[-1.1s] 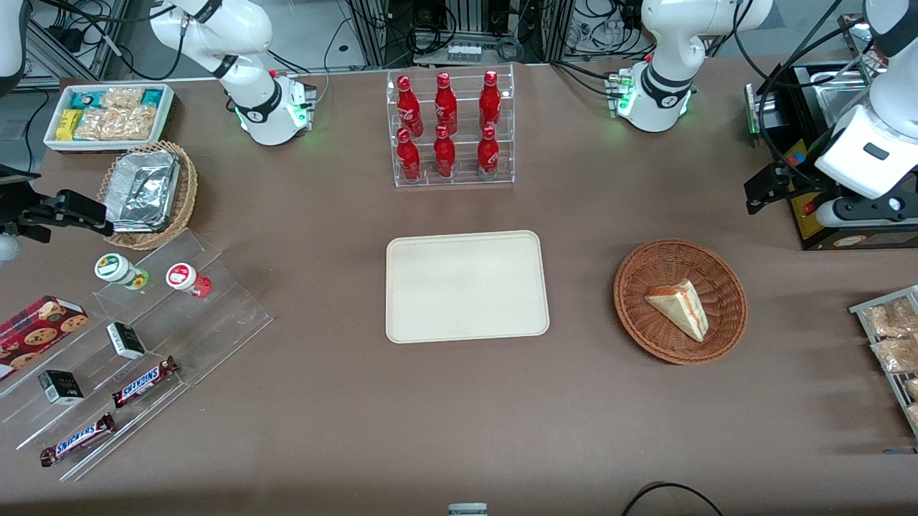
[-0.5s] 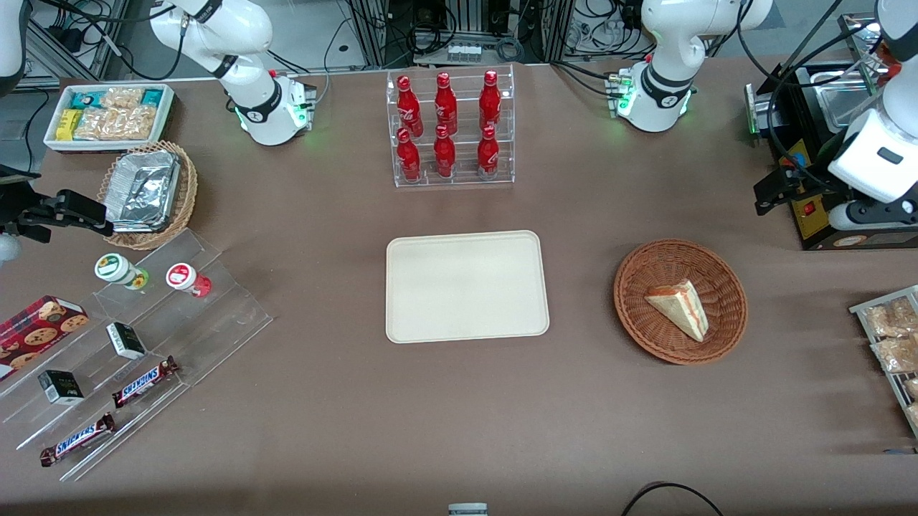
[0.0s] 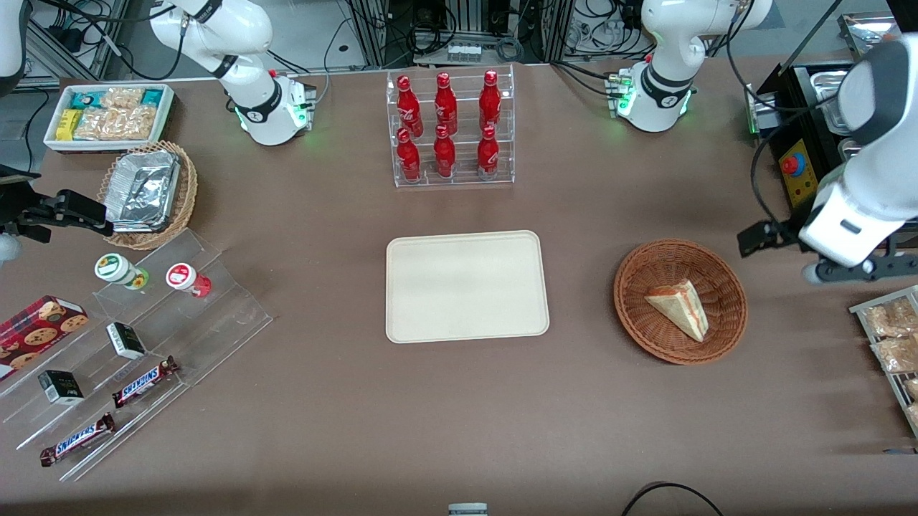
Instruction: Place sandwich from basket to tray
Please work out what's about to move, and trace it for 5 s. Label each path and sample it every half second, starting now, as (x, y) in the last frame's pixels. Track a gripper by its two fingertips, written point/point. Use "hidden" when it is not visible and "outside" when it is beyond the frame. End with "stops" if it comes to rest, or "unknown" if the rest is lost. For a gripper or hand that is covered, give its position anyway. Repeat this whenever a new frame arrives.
triangular sandwich: (681, 308) (681, 308) (681, 308) (681, 308) (681, 308) (681, 308) (683, 309) (689, 305) (686, 293) (627, 282) (551, 279)
gripper: (744, 251)/(799, 246) (718, 284)/(762, 271) (689, 311)/(722, 290) (674, 310)/(703, 287) (668, 309)/(696, 285) (666, 308)/(692, 285) (673, 302)/(683, 294) (687, 294)/(692, 291) (689, 274)/(696, 270) (619, 259)/(626, 255) (539, 251)/(547, 250)

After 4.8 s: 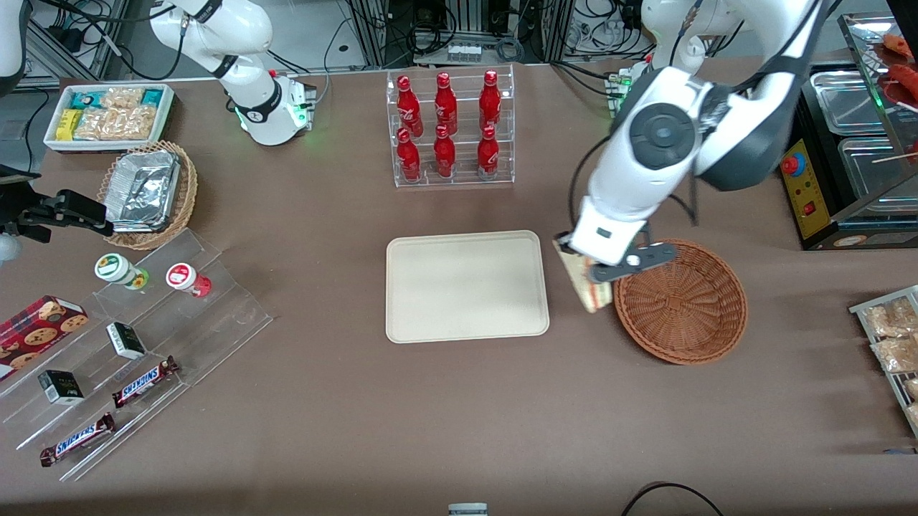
triangular sandwich: (585, 275) (517, 283) (496, 285) (476, 288) (460, 289) stops
gripper: (579, 252)/(587, 249) (505, 256)/(512, 254) (470, 264)/(477, 263) (458, 270)/(464, 270) (457, 271)/(463, 271) (448, 267)/(467, 266) (449, 269)/(491, 263) (522, 252)/(570, 235) (584, 237)/(636, 219) (673, 211)/(732, 202) (742, 193)/(803, 190)

